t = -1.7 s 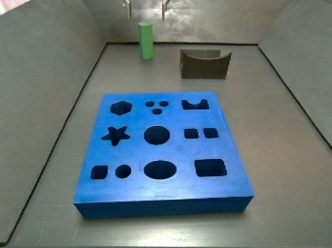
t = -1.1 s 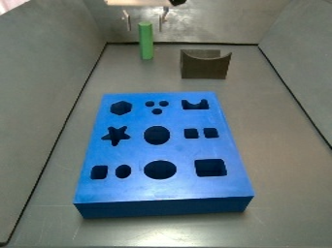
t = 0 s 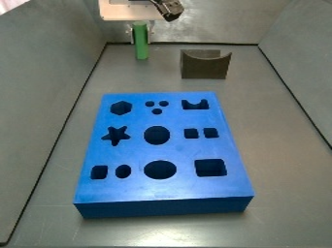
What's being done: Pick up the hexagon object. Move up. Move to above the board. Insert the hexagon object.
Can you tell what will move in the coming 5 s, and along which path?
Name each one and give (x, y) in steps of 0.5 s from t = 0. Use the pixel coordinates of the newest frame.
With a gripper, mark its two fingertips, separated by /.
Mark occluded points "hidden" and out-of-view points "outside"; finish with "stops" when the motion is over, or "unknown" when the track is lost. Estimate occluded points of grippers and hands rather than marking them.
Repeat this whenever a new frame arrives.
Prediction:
green hexagonal peg: (141, 40) (141, 41) (140, 40) (140, 34) (138, 19) (135, 4) hidden hidden hidden hidden hidden
gripper: (148, 43)/(136, 43) (148, 43)/(136, 44) (148, 44)/(136, 44) (148, 37)/(136, 37) (145, 23)/(132, 22) (142, 4)/(129, 4) outside outside outside outside outside

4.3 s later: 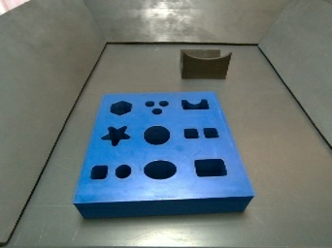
green hexagonal peg: hidden hidden hidden hidden (137, 1) (128, 20) (122, 39) (109, 57) (113, 72) (108, 80) (112, 82)
gripper: outside outside outside outside outside (143, 24)/(115, 28) (139, 48)/(114, 50) (124, 64)/(101, 65) (126, 78)/(104, 77) (116, 88)/(96, 87) (124, 89)/(104, 86)

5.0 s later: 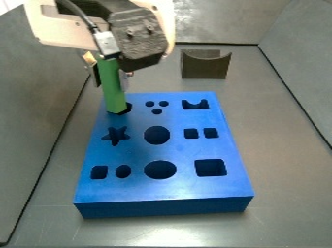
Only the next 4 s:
green hexagonal peg: (112, 82) (117, 82) (118, 84) (119, 86) (118, 90) (117, 94) (115, 97) (114, 99) (114, 100)
gripper: (124, 89)/(104, 86) (128, 90)/(108, 86) (130, 90)/(110, 87) (132, 92)/(112, 88) (132, 102)/(113, 98) (130, 103)/(112, 100) (128, 108)/(109, 104) (127, 110)/(108, 107) (127, 110)/(108, 107)

